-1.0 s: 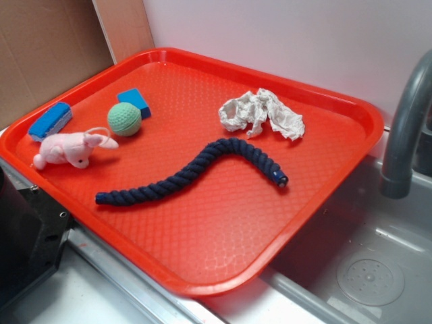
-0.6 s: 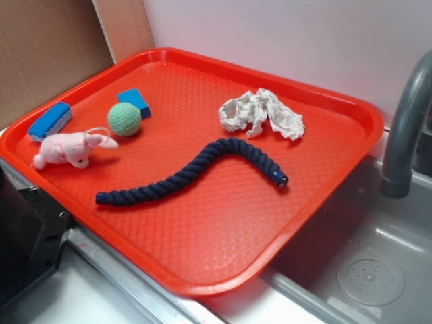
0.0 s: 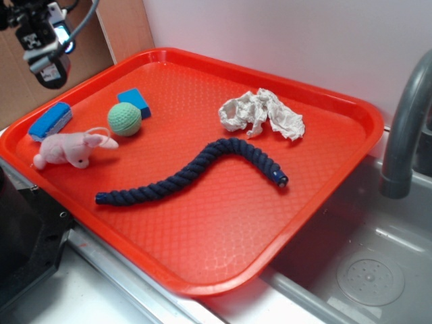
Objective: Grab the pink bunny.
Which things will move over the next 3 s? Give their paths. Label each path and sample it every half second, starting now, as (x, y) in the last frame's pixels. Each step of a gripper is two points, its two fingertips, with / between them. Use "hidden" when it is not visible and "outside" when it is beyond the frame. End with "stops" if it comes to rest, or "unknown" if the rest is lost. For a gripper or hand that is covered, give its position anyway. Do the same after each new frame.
pink plush bunny: (72, 149) (72, 149) (72, 149) (57, 119) (34, 67) (46, 31) (70, 28)
robot's right gripper: (75, 50)/(70, 77) (75, 89)/(61, 121) (99, 145)/(84, 174) (84, 148)/(72, 170) (63, 73)/(62, 93) (83, 31)/(102, 41) (91, 29)/(124, 32)

